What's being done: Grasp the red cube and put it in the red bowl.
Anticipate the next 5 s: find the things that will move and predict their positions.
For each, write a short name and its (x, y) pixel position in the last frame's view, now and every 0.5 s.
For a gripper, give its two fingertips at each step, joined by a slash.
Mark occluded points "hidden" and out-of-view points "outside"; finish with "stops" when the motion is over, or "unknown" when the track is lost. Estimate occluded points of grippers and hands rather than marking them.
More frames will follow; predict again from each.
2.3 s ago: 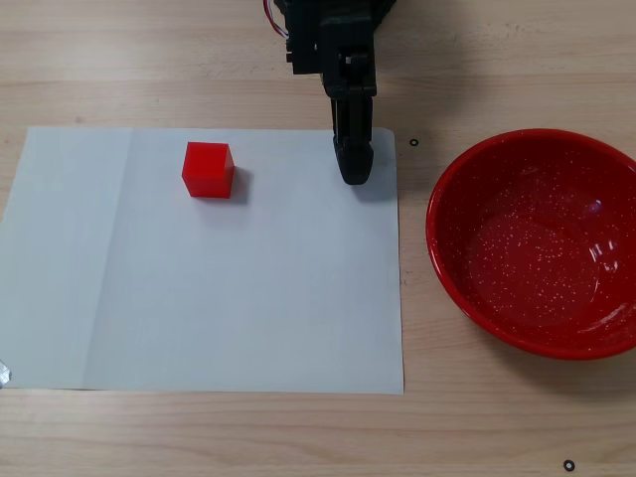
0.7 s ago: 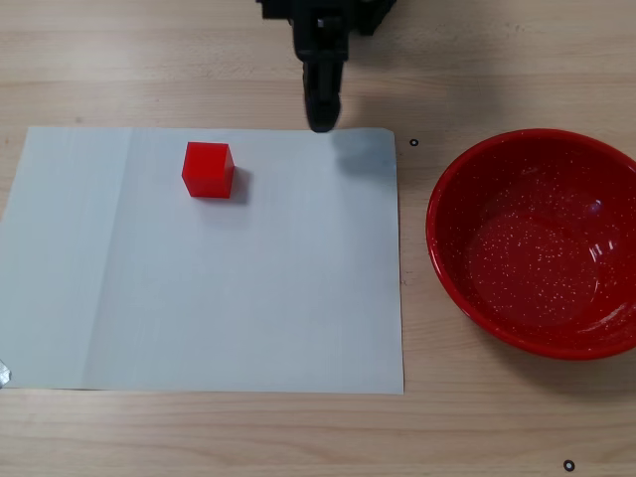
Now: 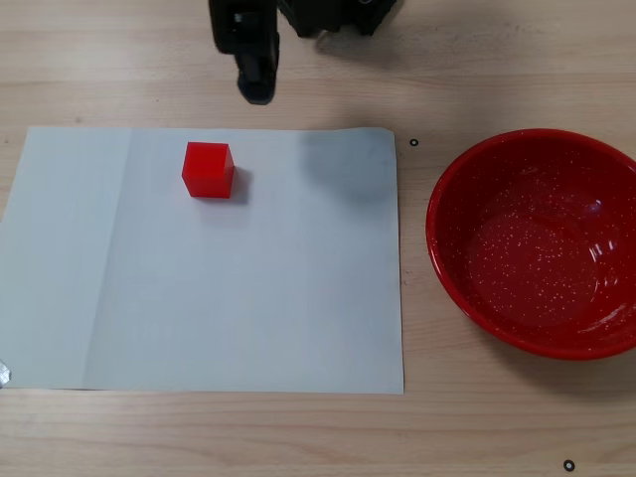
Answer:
black gripper: (258, 101)/(259, 94) (212, 115)/(228, 78) (181, 167)/(211, 60) (185, 199)/(203, 84) (190, 221)/(202, 103) (202, 235)/(210, 118) (202, 240)/(210, 123) (202, 244)/(210, 127) (200, 242)/(209, 126) (200, 240)/(209, 128) (200, 235)/(209, 135)

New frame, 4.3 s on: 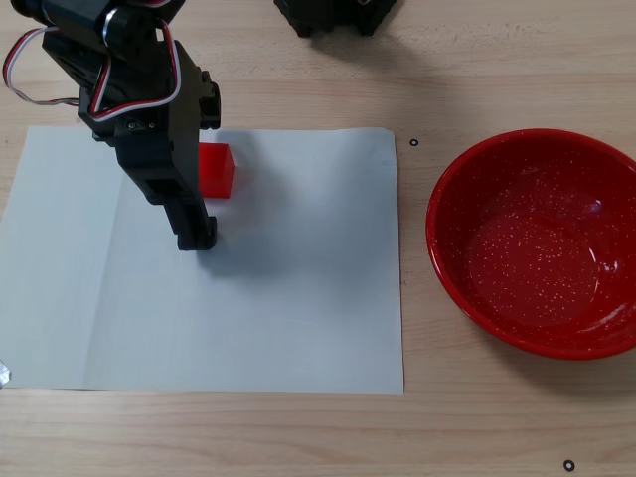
red cube: (208, 170) (208, 170) (208, 170) (208, 170) (207, 168) (221, 161) (257, 151) (420, 139) (511, 135) (529, 176) (540, 238)
black gripper: (200, 241)/(209, 125) (200, 237)/(209, 132) (202, 232)/(210, 136) (209, 223)/(216, 134) (211, 211)/(218, 140) (229, 196)/(232, 136) (273, 190)/(266, 120) (461, 170)/(411, 102) (546, 158)/(489, 108) (566, 195)/(506, 147) (500, 163)/(461, 130)

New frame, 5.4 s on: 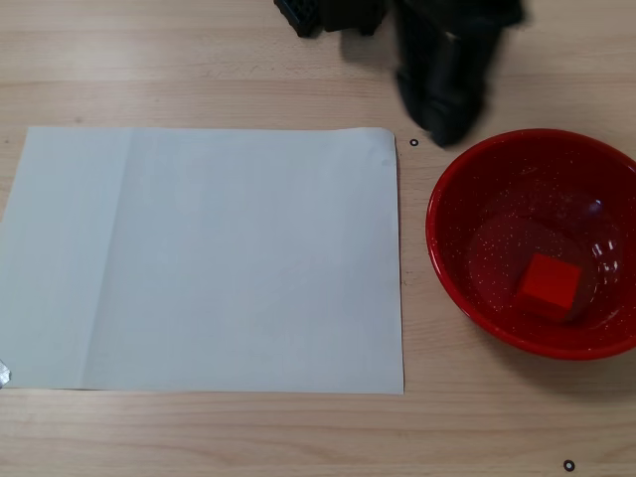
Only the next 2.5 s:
black gripper: (447, 138)/(424, 117) (337, 132)/(335, 121) (323, 169)/(323, 160) (329, 174)/(329, 165) (336, 179)/(336, 170) (341, 183)/(341, 174)

